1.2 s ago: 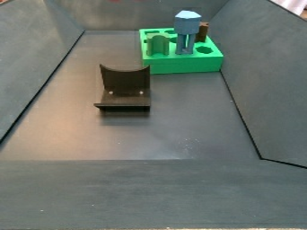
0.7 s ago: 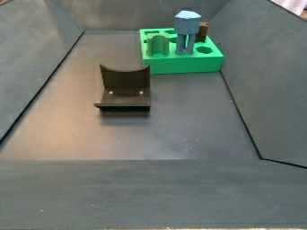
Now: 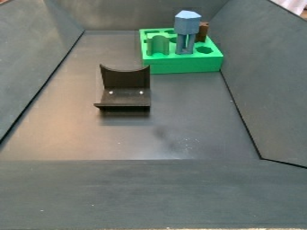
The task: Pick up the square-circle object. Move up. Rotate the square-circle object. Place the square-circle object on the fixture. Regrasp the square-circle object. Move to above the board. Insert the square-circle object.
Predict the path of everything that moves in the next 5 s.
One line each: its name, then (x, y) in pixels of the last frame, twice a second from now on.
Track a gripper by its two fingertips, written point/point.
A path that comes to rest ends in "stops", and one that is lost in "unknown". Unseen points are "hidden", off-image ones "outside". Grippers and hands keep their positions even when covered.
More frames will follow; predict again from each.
red square-circle peg: hidden hidden hidden hidden (183, 4) (190, 10) (193, 14) (192, 14) (191, 13) (193, 14) (195, 14)
gripper: outside outside outside outside outside (181, 12)/(191, 11) (191, 12)/(201, 12) (185, 12)/(195, 11) (184, 12)/(194, 11) (186, 12)/(196, 12) (187, 12)/(198, 12)

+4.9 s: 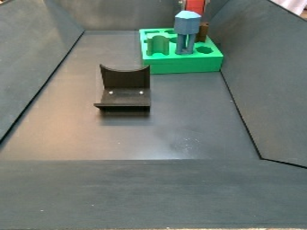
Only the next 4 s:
red square-circle peg: (193, 14) (198, 15) (195, 15) (194, 14) (191, 13) (192, 14) (193, 14) (194, 19) (194, 24)
gripper: (187, 12)/(197, 12) (193, 13)/(203, 12) (187, 13)/(197, 12) (188, 12)/(198, 11) (184, 12)/(194, 12) (185, 12)/(195, 12) (186, 12)/(196, 12) (190, 13)/(200, 13) (188, 20)/(198, 20)

